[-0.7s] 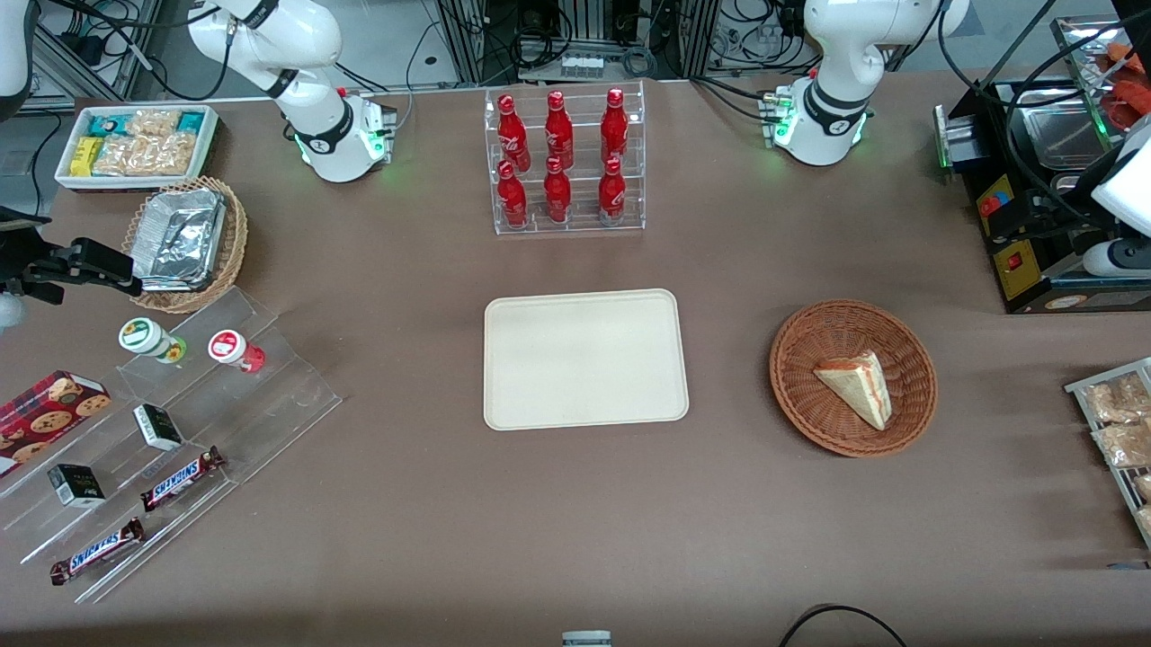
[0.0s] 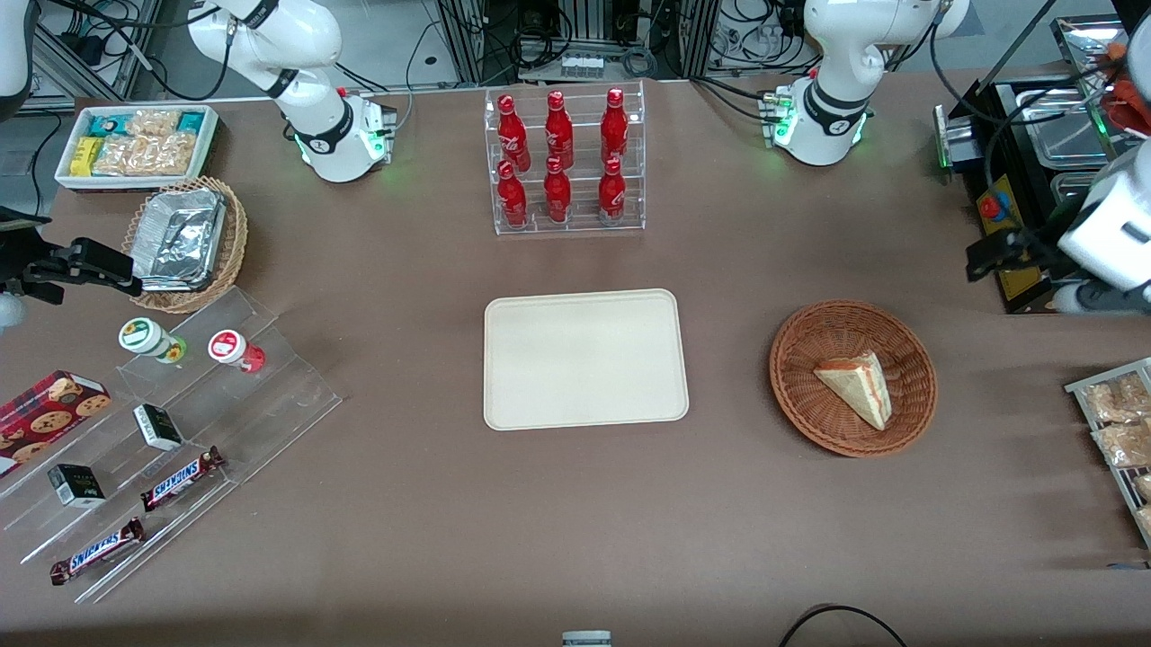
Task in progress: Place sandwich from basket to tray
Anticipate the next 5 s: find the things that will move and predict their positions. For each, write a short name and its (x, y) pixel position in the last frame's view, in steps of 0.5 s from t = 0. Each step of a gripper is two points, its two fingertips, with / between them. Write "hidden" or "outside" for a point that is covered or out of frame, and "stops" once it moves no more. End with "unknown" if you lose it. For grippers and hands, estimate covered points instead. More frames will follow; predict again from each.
triangular sandwich: (860, 386) (860, 386) (860, 386) (860, 386) (860, 386) (860, 386) (839, 383) (812, 379) (785, 375) (698, 361) (612, 352)
gripper: (972, 274)/(1047, 272) (935, 322)/(1000, 309) (887, 358)/(937, 335) (860, 372)/(904, 346) (849, 371)/(891, 346) (844, 377)/(882, 354) (856, 377)/(870, 368) (868, 367)/(875, 363) (806, 350)/(815, 347) (690, 324)/(699, 322) (607, 319)/(615, 318)

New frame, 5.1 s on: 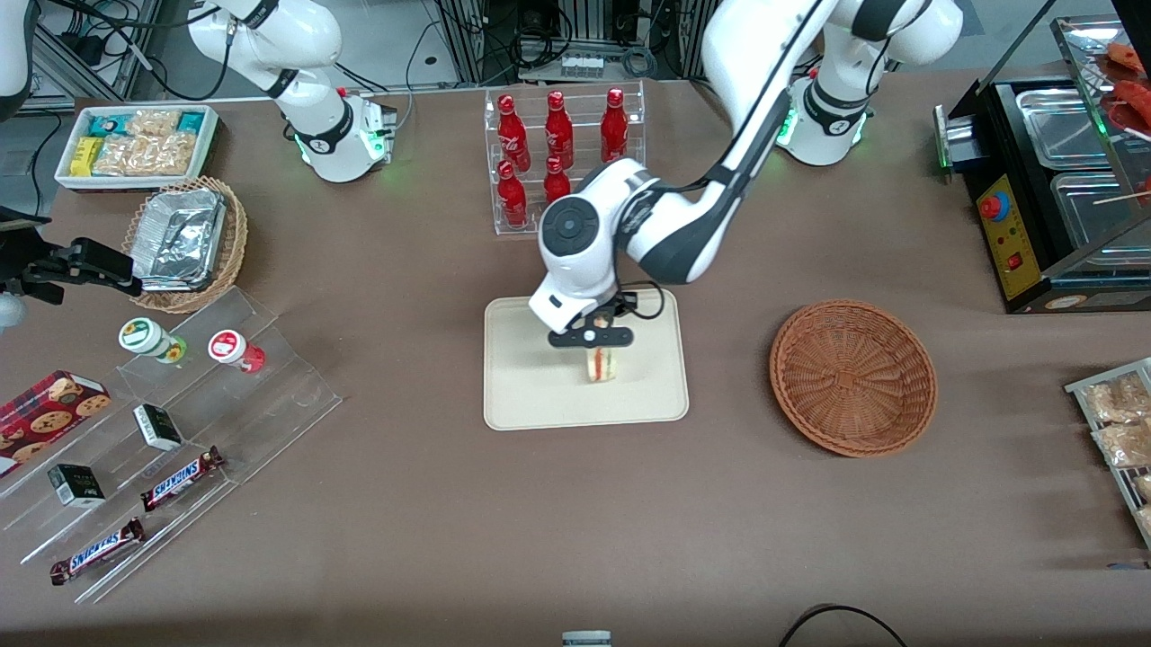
triangular sandwich: (599, 350) (585, 355) (575, 358) stops
gripper: (599, 319)/(608, 319) (580, 329)/(587, 329) (574, 336)/(584, 335) (562, 335)/(595, 334) (579, 334)/(632, 324) (694, 327)/(751, 302) (786, 293)/(847, 266) (870, 263)/(935, 239) (952, 240)/(1024, 232) (987, 239)/(1060, 237) (991, 261)/(1067, 261)

